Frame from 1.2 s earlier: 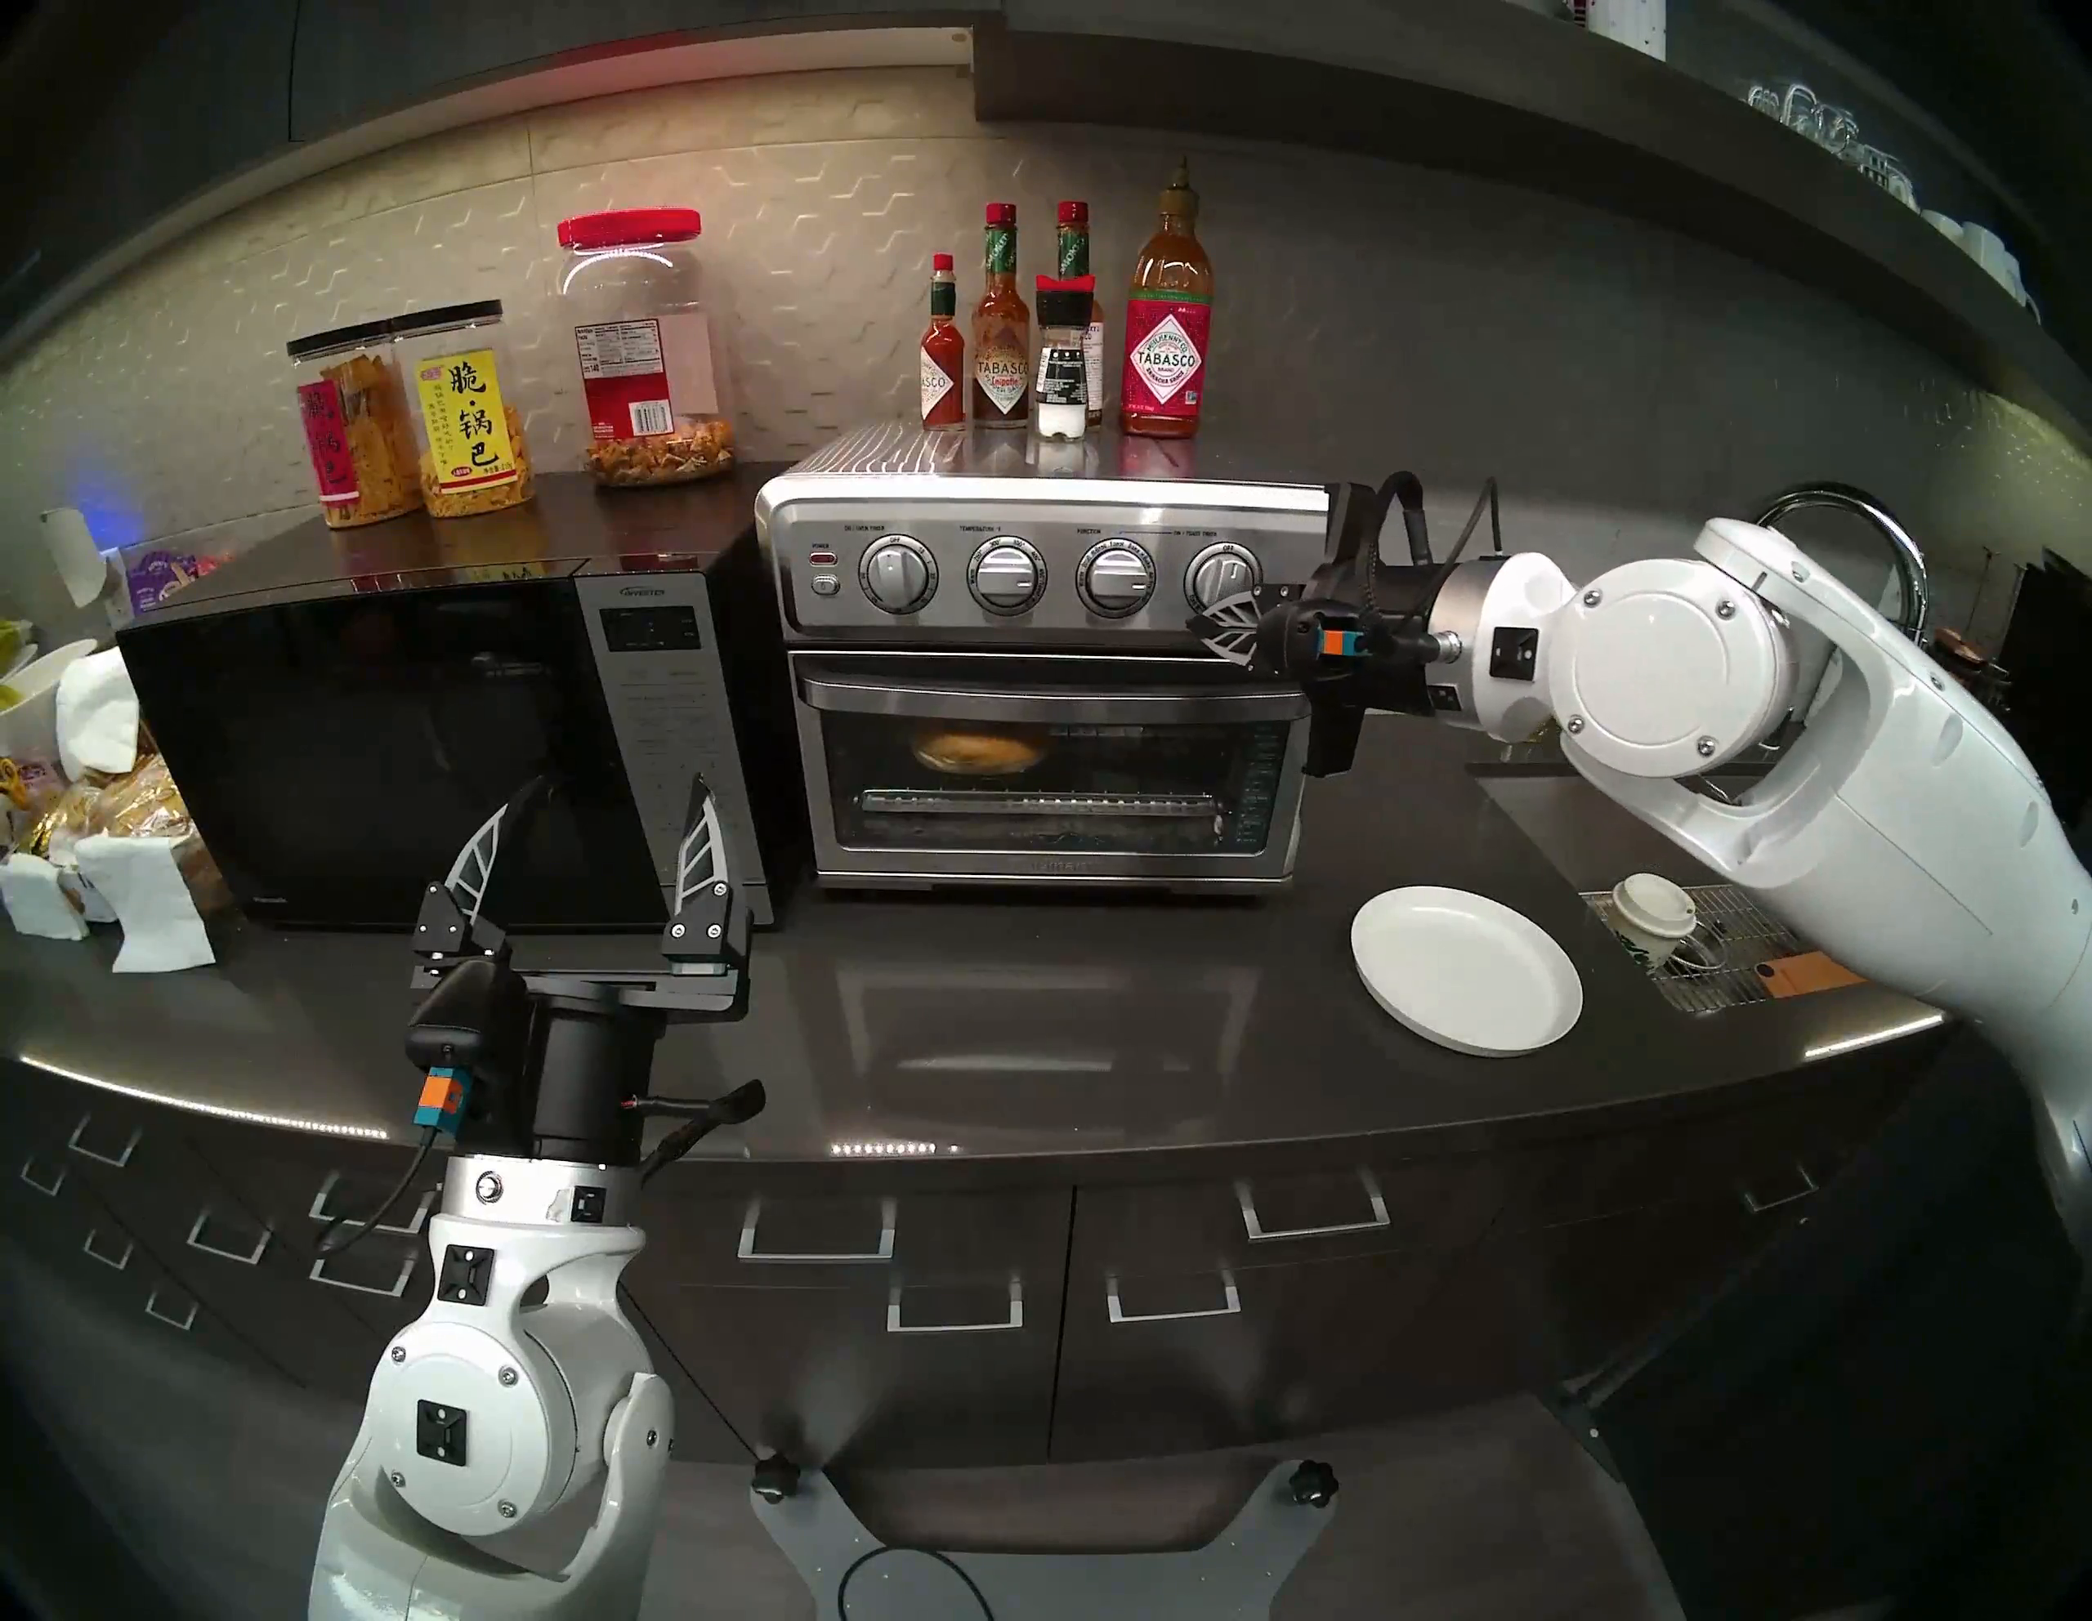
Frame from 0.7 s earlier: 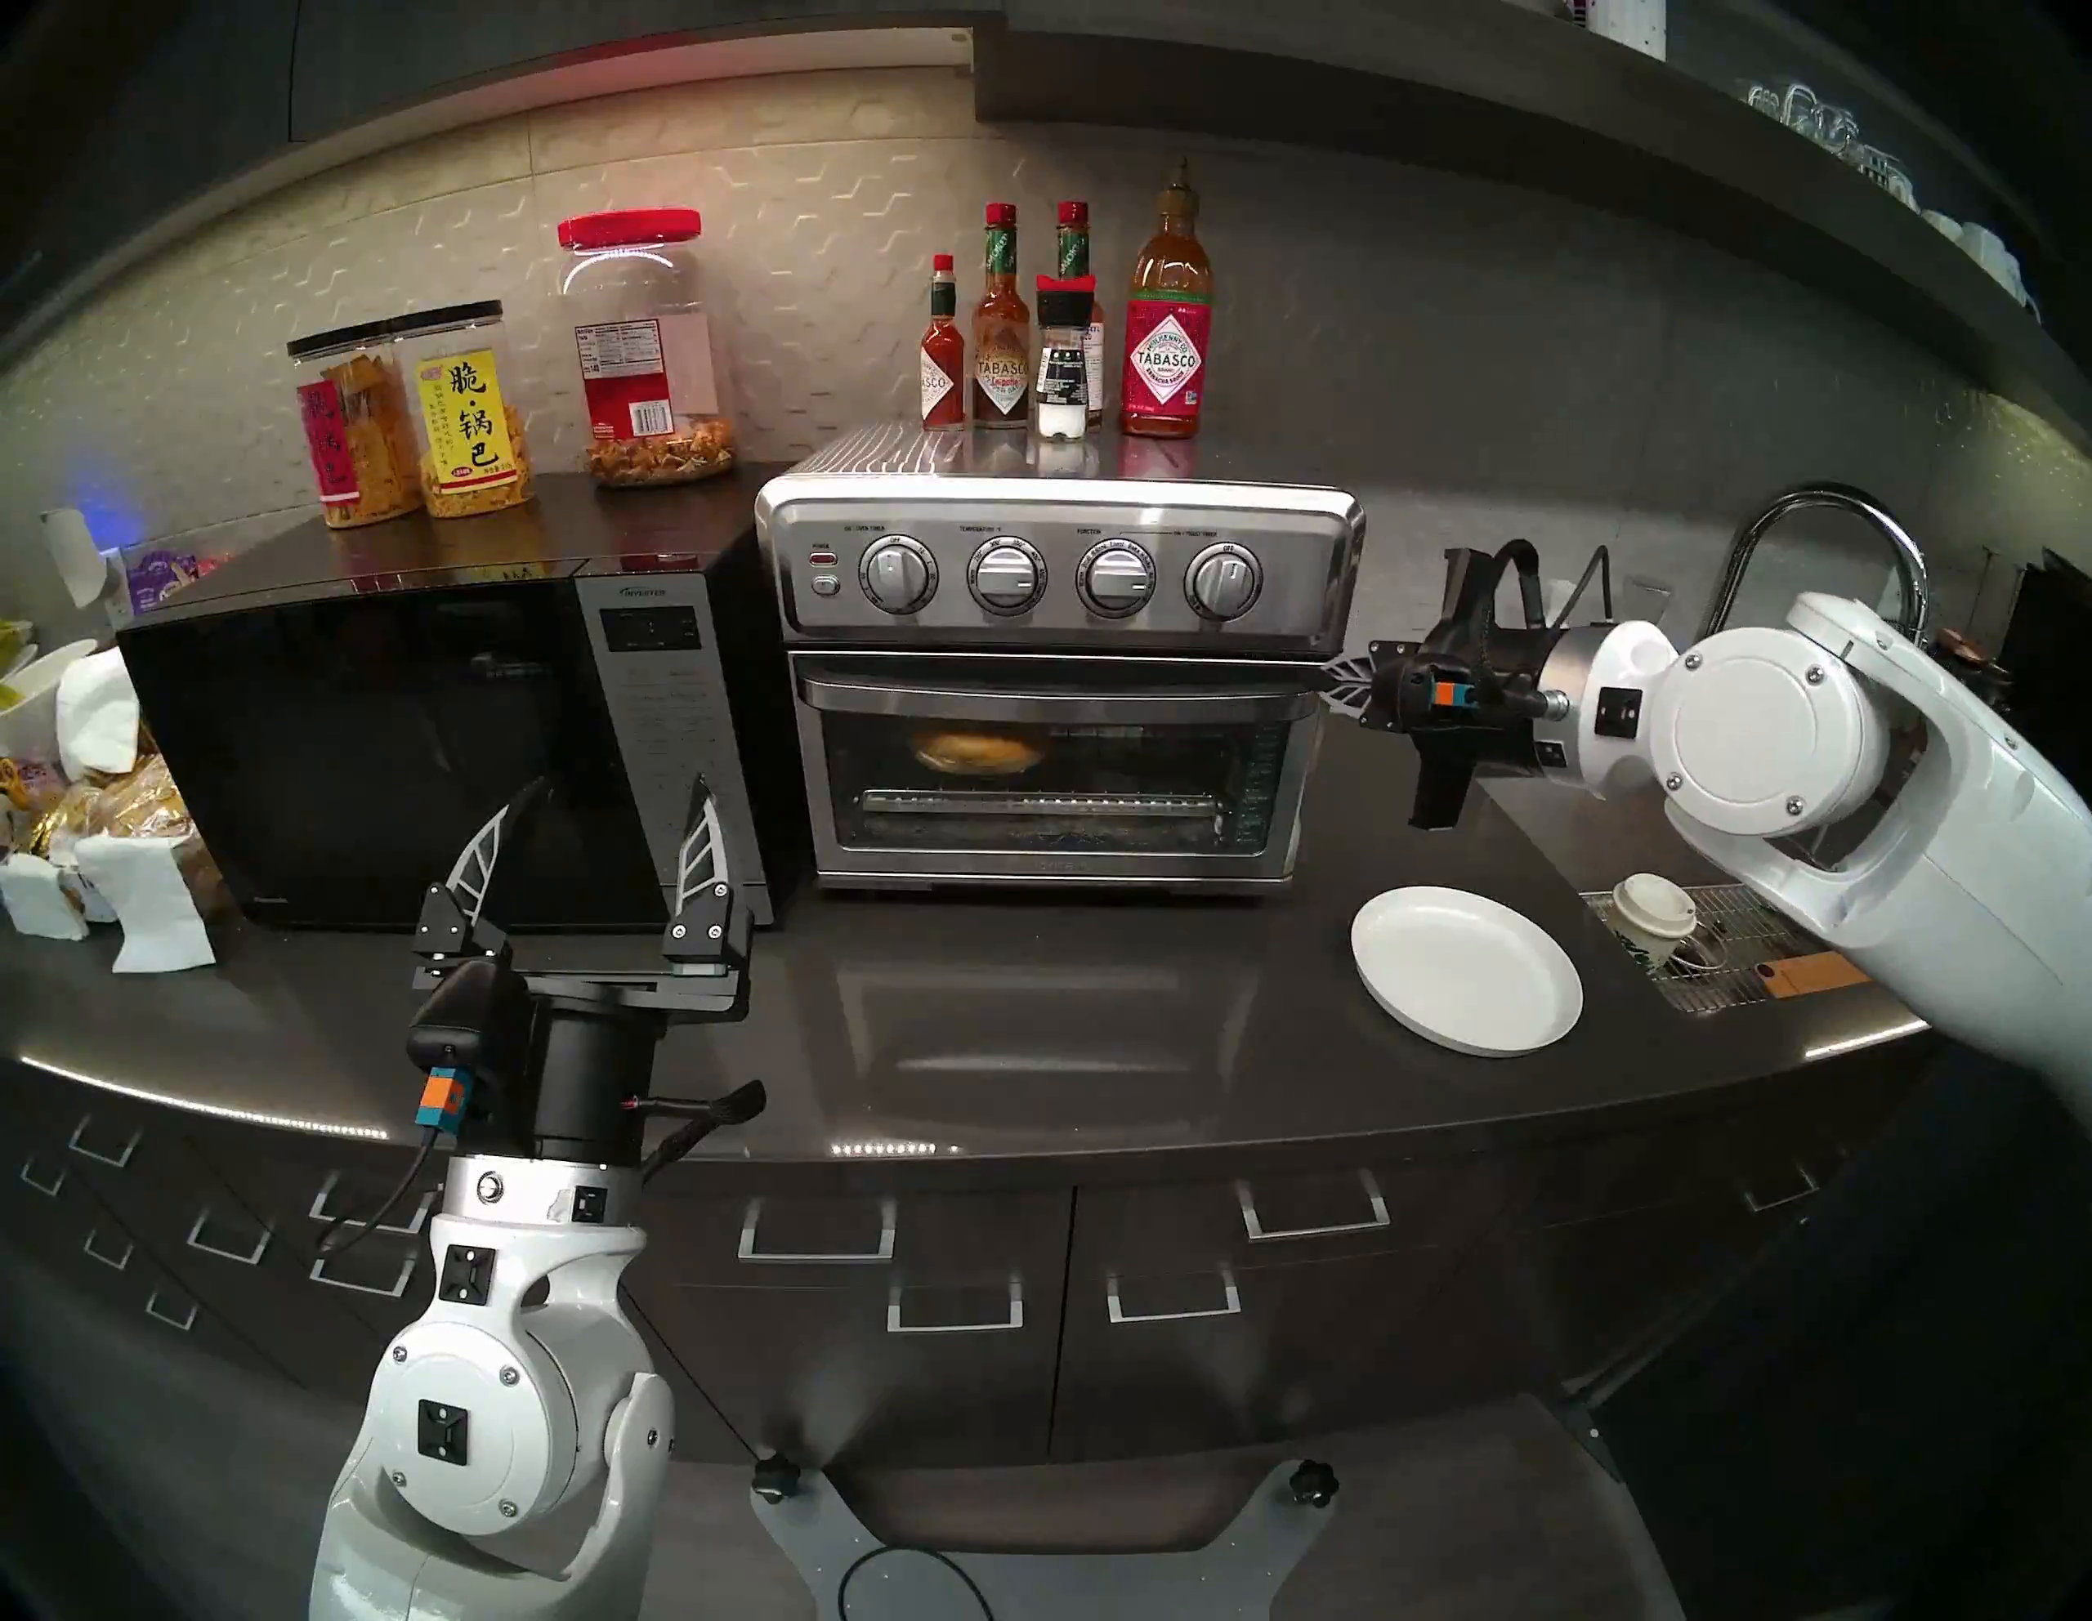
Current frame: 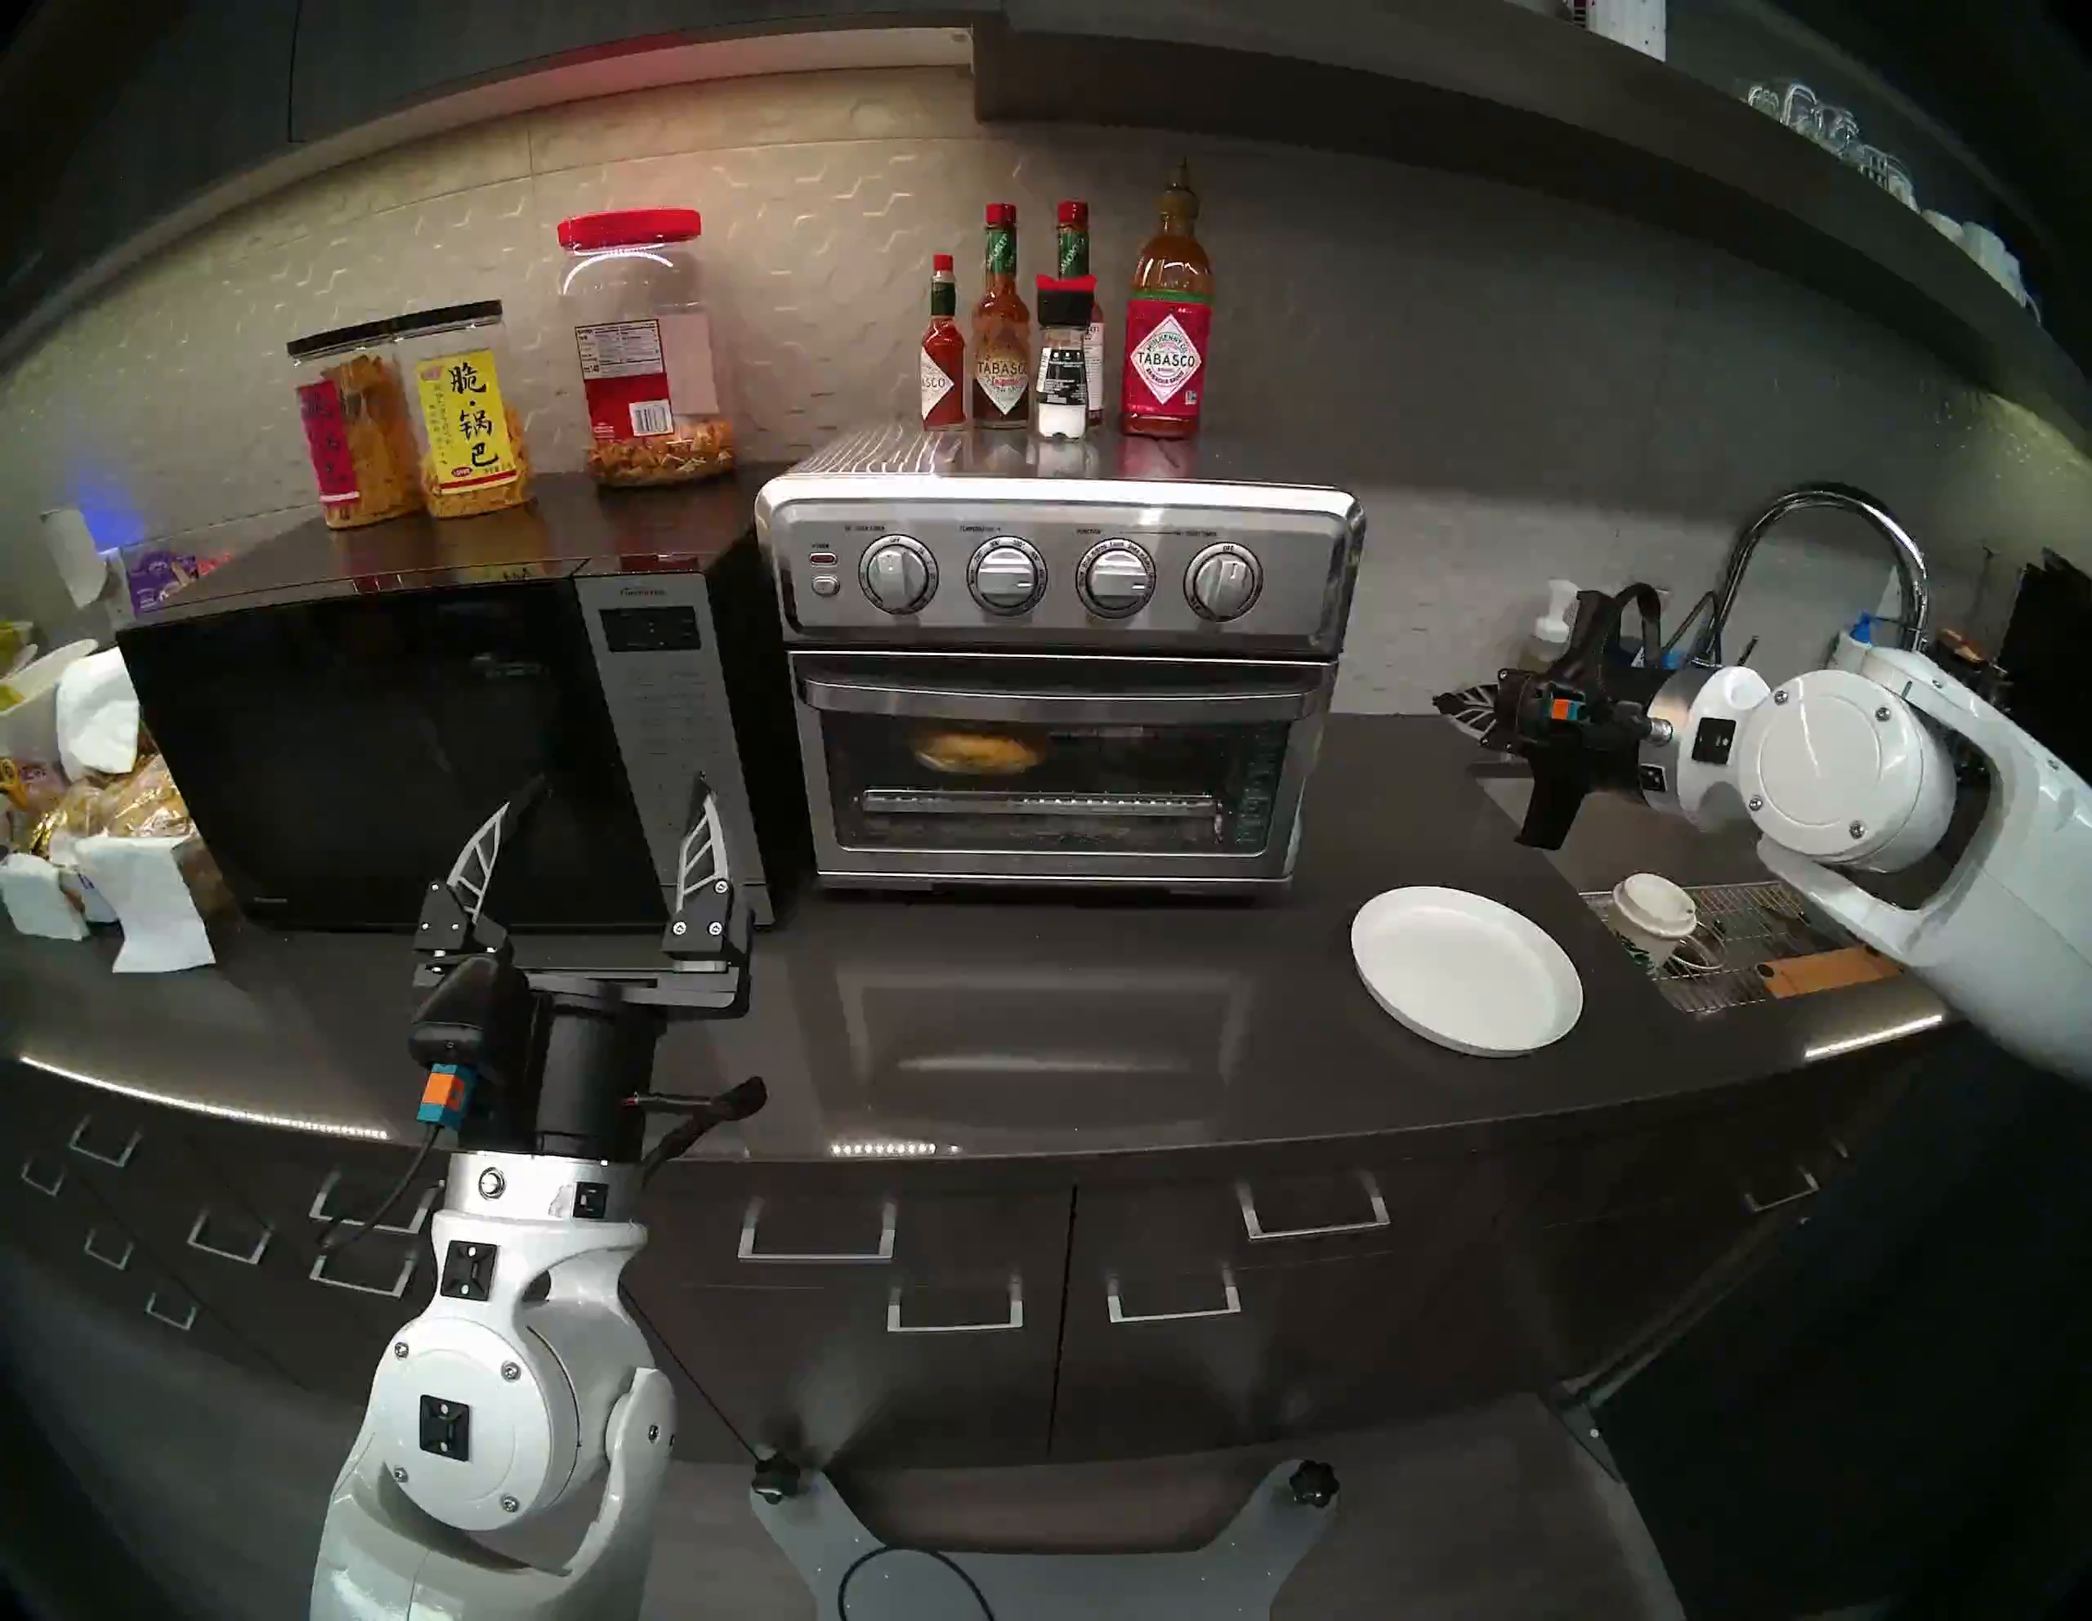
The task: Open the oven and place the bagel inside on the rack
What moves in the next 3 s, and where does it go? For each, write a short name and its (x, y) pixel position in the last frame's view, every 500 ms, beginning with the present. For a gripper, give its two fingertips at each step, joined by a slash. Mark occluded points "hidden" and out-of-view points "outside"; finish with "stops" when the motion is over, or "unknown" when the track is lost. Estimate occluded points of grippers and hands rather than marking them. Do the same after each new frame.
robot's right gripper: (1449, 700)/(1448, 704) (1426, 773)/(1424, 777) (1420, 810)/(1418, 814) (1446, 807)/(1443, 810) (1450, 814)/(1447, 817) (1464, 833)/(1461, 836) (1504, 842)/(1484, 855)

